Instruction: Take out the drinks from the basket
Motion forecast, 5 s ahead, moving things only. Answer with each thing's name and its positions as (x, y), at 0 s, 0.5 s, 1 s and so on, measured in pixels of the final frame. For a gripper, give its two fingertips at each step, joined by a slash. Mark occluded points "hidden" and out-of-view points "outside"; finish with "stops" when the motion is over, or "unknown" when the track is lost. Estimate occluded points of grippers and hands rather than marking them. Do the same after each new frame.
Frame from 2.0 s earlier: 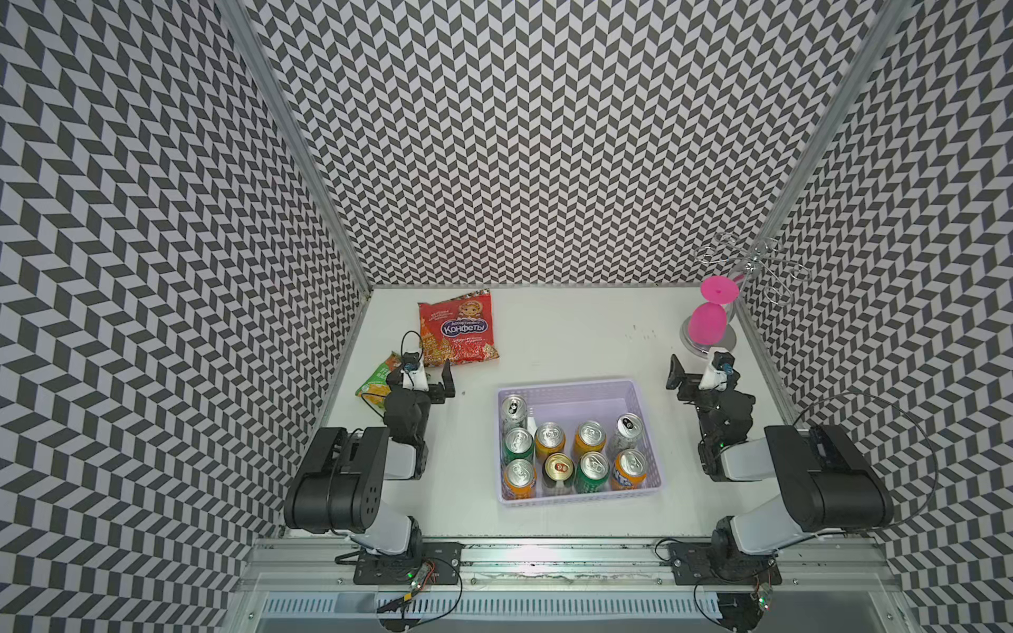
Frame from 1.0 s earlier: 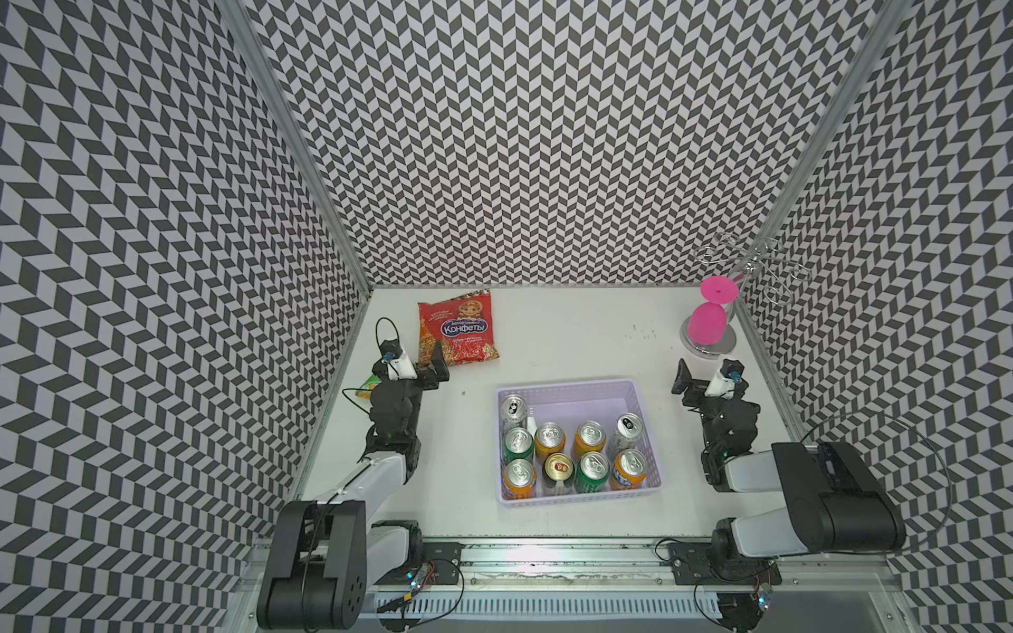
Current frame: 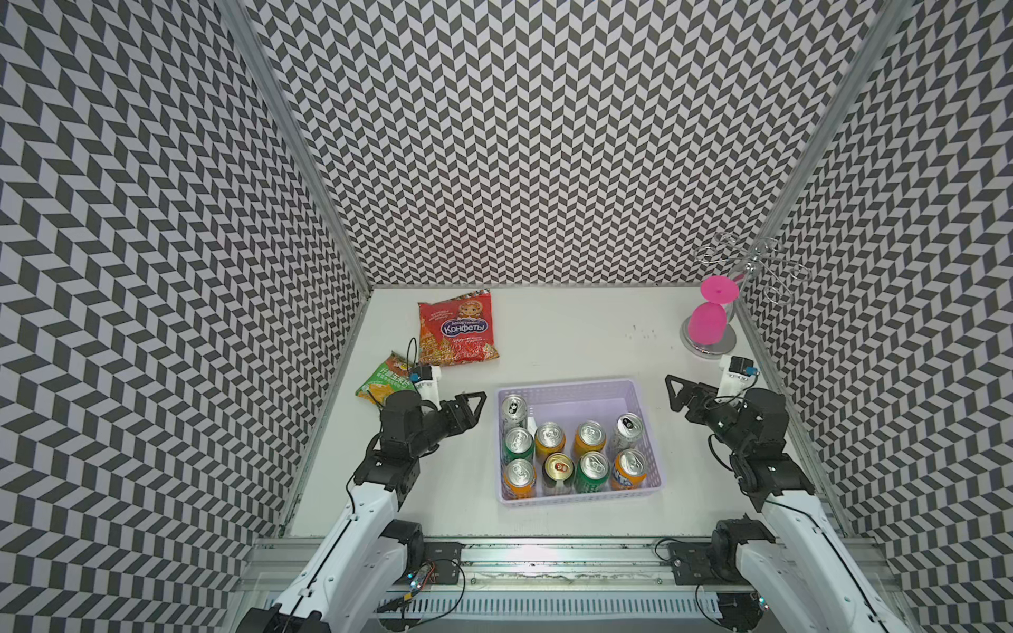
purple plastic basket: (576, 440) (576, 440) (576, 439) (576, 438) (576, 437) (576, 421) (575, 394) (573, 367) stops
slim silver can: (514, 411) (514, 411) (514, 410) (514, 409) (514, 408) (518, 392) (519, 364) (521, 337) stops
orange soda can: (519, 478) (519, 478) (519, 476) (519, 475) (519, 473) (521, 456) (521, 421) (522, 388) stops
slim silver can: (625, 432) (625, 432) (626, 431) (626, 430) (627, 429) (625, 415) (620, 385) (617, 356) stops
orange Fanta can: (628, 468) (628, 468) (628, 467) (628, 465) (628, 464) (627, 449) (620, 416) (617, 386) stops
robot's left gripper: (465, 402)/(485, 396) (493, 436)/(505, 432) (499, 440)/(503, 438) (500, 440)/(504, 438) (501, 436)/(505, 434) (503, 419)/(507, 417) (506, 388)/(510, 386) (508, 359)/(512, 357) (501, 353)/(511, 348) (484, 327)/(511, 323) (498, 314)/(534, 317)
robot's right gripper: (666, 378)/(695, 386) (639, 417)/(660, 425) (631, 430)/(646, 436) (639, 428)/(645, 430) (638, 425)/(643, 426) (637, 412)/(642, 414) (633, 384)/(637, 386) (629, 357)/(633, 358) (627, 347)/(639, 349) (650, 335)/(684, 339) (667, 338)/(706, 345)

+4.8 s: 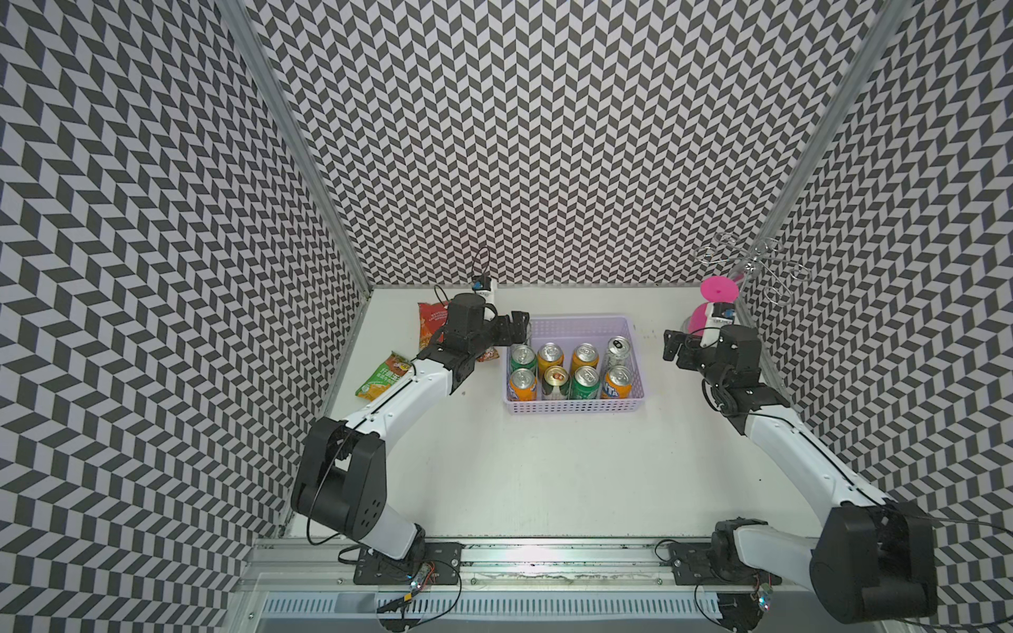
slim silver can: (521, 335) (521, 335) (521, 335) (520, 334) (519, 332) hidden hidden (481, 415) stops
robot's left gripper: (494, 316)/(527, 316) (506, 314)/(540, 320) (509, 325)/(536, 331) (513, 327)/(534, 332) (508, 309)/(530, 313) (490, 300)/(515, 304) (464, 342)/(490, 344) (460, 383)/(485, 384) (468, 397)/(492, 398) (470, 400)/(494, 401) (469, 389)/(502, 392)

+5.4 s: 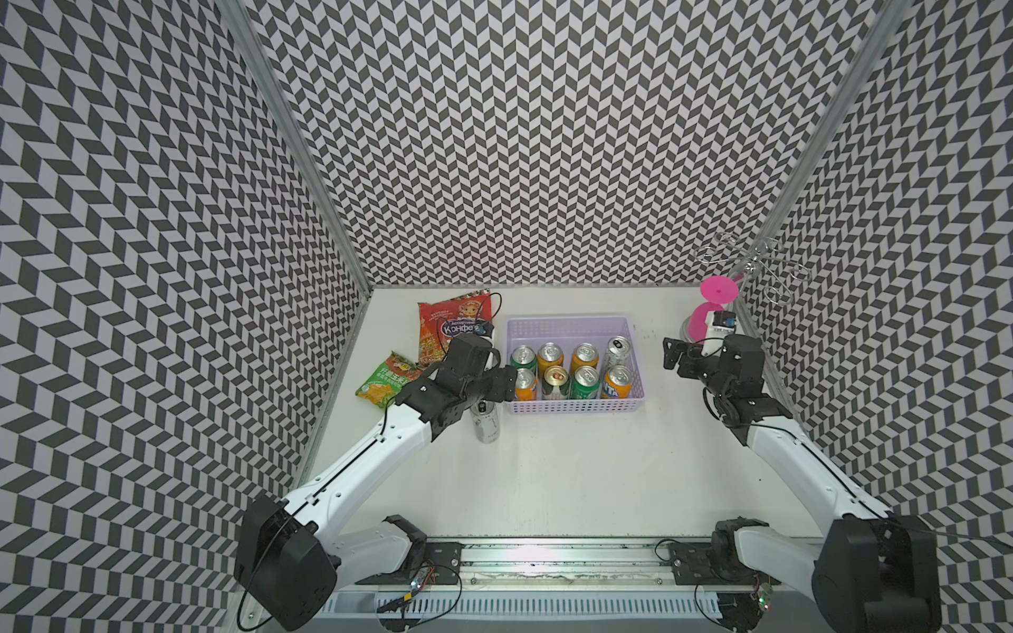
orange soda can: (522, 385) (522, 385) (522, 385) (522, 385) (522, 384) (522, 383) hidden (532, 416) (528, 426) stops
robot's left gripper: (482, 370)/(516, 375) (501, 373)/(532, 382) (510, 376)/(539, 386) (514, 380)/(540, 391) (514, 381)/(539, 391) (516, 367)/(542, 378) (529, 377)/(557, 392) (523, 403)/(550, 417) (521, 409)/(548, 423) stops

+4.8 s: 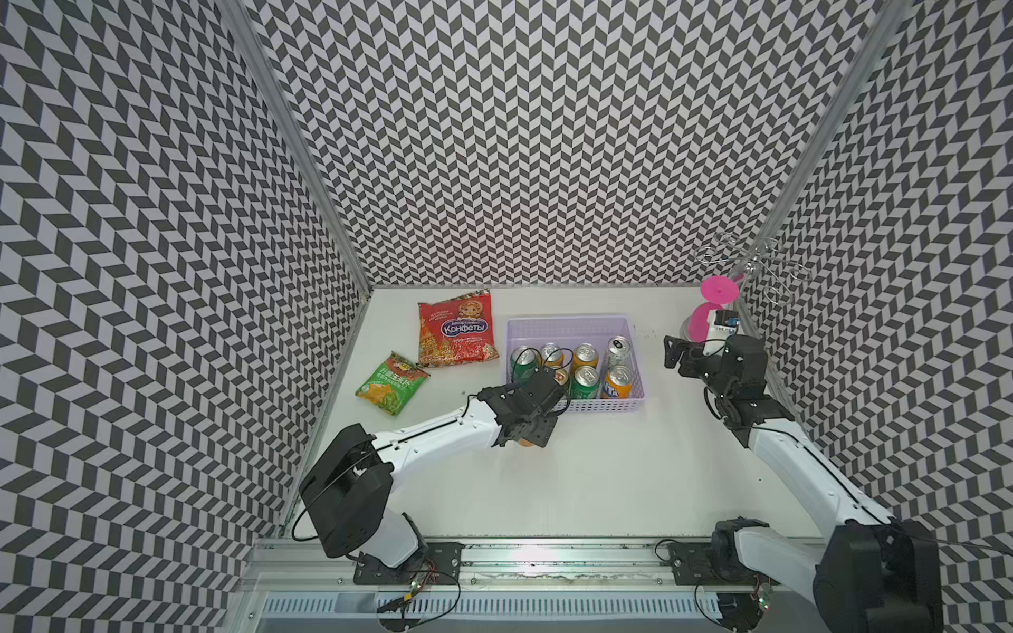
slim silver can: (617, 353) (617, 353) (617, 353) (617, 353) (617, 353) (617, 353) (617, 353) (624, 349) (617, 353) (591, 371) (584, 403)
robot's left gripper: (520, 413)/(546, 426) (517, 407)/(549, 423) (508, 377)/(547, 395) (477, 361)/(519, 373) (461, 352)/(505, 360) stops
robot's right gripper: (665, 338)/(704, 344) (661, 339)/(699, 343) (653, 339)/(689, 339) (624, 342)/(659, 338) (599, 345)/(634, 340) (598, 352)/(628, 349) (604, 351)/(626, 348) (613, 343)/(636, 339) (624, 324)/(649, 318) (584, 361)/(607, 347) (572, 408)/(594, 392)

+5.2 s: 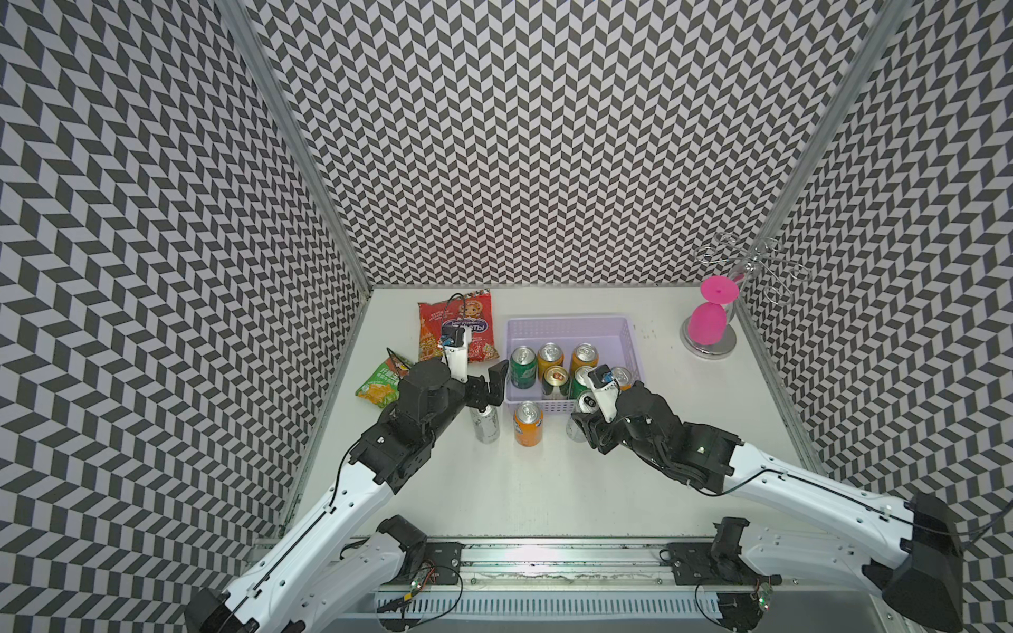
robot's right gripper: (573, 415)/(595, 400) (565, 419)/(586, 406) (561, 420)/(582, 407) (560, 419)/(581, 407) (554, 416)/(581, 401) (551, 398)/(589, 375) (602, 356)/(644, 344) (606, 374)/(644, 363) (605, 387)/(638, 378) stops

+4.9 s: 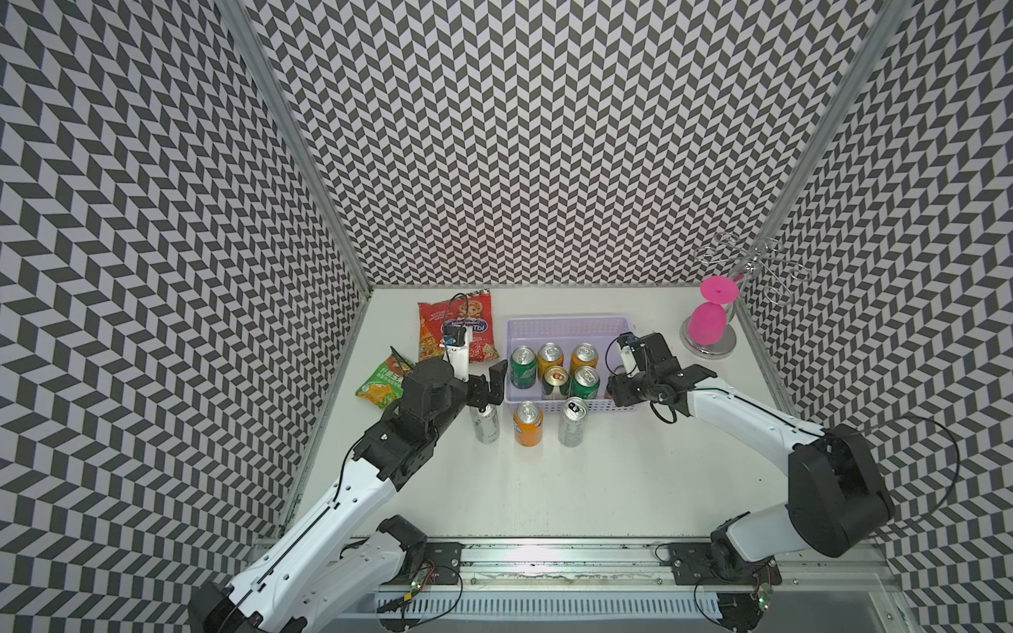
orange Fanta can: (619, 383) (627, 376) (620, 389) (613, 410) (611, 419) stops
robot's right gripper: (610, 388)/(634, 381) (619, 374)/(645, 367) (611, 390)/(638, 381) (606, 418)/(632, 409) (602, 421)/(628, 414) (603, 423)/(629, 416) (601, 423)/(628, 415) (592, 413)/(628, 402) (593, 393)/(632, 380) (594, 362)/(635, 349) (582, 344)/(620, 330)

